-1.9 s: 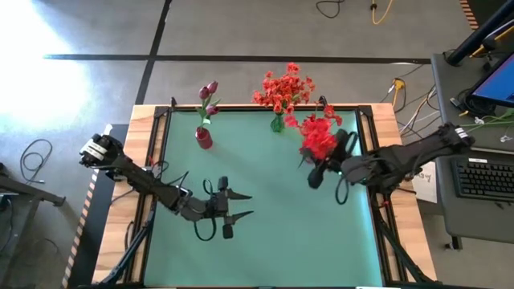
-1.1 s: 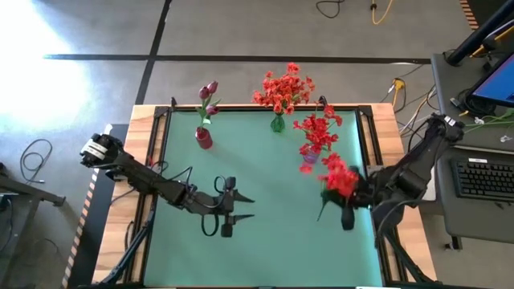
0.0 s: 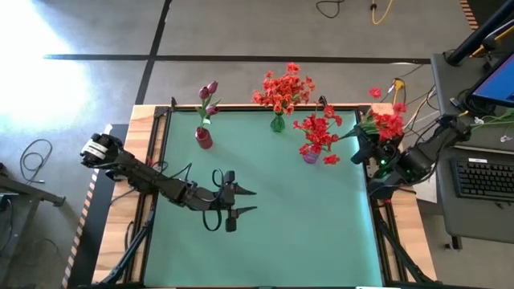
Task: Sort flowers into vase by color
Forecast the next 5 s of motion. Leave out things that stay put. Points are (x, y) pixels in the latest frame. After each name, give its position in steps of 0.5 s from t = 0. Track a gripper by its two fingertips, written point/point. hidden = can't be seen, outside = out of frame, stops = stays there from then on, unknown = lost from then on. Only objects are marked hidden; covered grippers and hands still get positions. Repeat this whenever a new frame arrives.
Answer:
dense red flower bunch: (381, 124) (373, 128) (365, 131) (359, 133) (356, 135) (353, 135) (350, 134) (346, 132) (343, 131) (338, 130) (334, 131)
robot's right gripper: (352, 129)/(353, 128) (345, 132)/(346, 132) (342, 131)/(343, 131) (339, 132)/(340, 132) (337, 133)/(338, 133) (335, 134)/(336, 134) (333, 134)/(335, 133) (330, 135)/(335, 133) (331, 131)/(332, 131) (329, 131)/(330, 131) (327, 133)/(327, 133)

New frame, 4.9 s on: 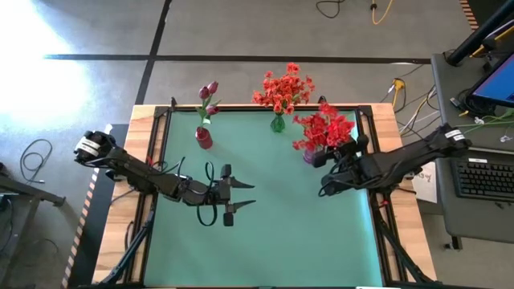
dense red flower bunch: (334, 131) (333, 130) (332, 130) (325, 132) stops

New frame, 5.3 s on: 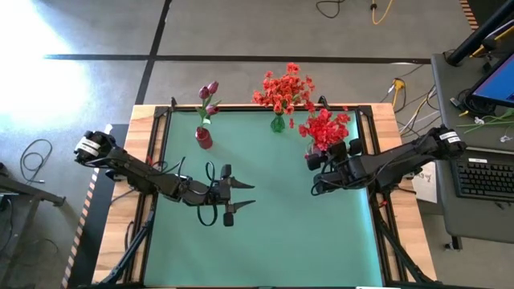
robot's right gripper: (323, 139)/(324, 139) (323, 139)/(324, 139) (323, 139)/(324, 139) (324, 139)/(324, 139) (324, 139)/(324, 139) (324, 139)/(324, 139) (324, 139)/(324, 139) (322, 140)/(325, 139) (318, 142)/(326, 139) (316, 146)/(327, 141) (316, 152)/(329, 146)

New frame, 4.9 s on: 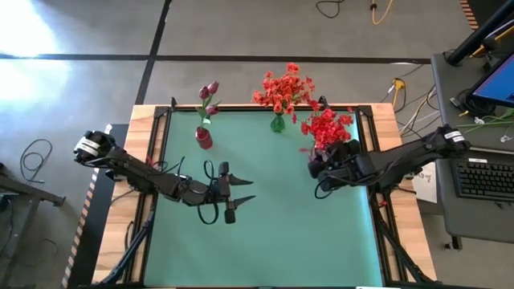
robot's left gripper: (253, 183)/(255, 195) (253, 184)/(255, 196) (244, 192)/(245, 204) (222, 199)/(220, 211) (213, 199)/(210, 206) (211, 195)/(211, 196) (207, 193)/(207, 193) (207, 191)/(207, 191) (217, 181)/(217, 181) (219, 183)/(219, 183) (227, 182)/(227, 182)
robot's right gripper: (315, 151)/(328, 144) (318, 155)/(330, 147) (325, 157)/(336, 149) (331, 166)/(339, 155) (332, 185)/(333, 171) (324, 187)/(323, 172) (318, 186)/(317, 173) (324, 187)/(322, 173) (323, 181)/(323, 169) stops

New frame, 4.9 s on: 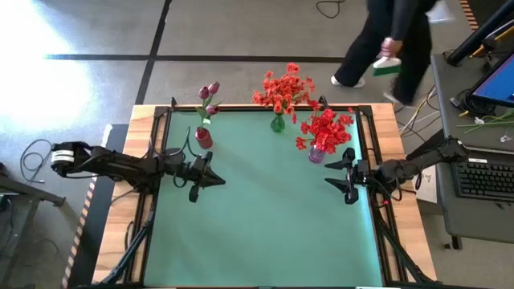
robot's left gripper: (225, 183)/(225, 183) (246, 173)/(246, 173) (303, 147)/(303, 147) (329, 115)/(329, 115) (306, 156)/(306, 156) (259, 170)/(259, 170) (243, 163)/(243, 163) (214, 159)/(214, 159) (204, 172)/(204, 172) stops

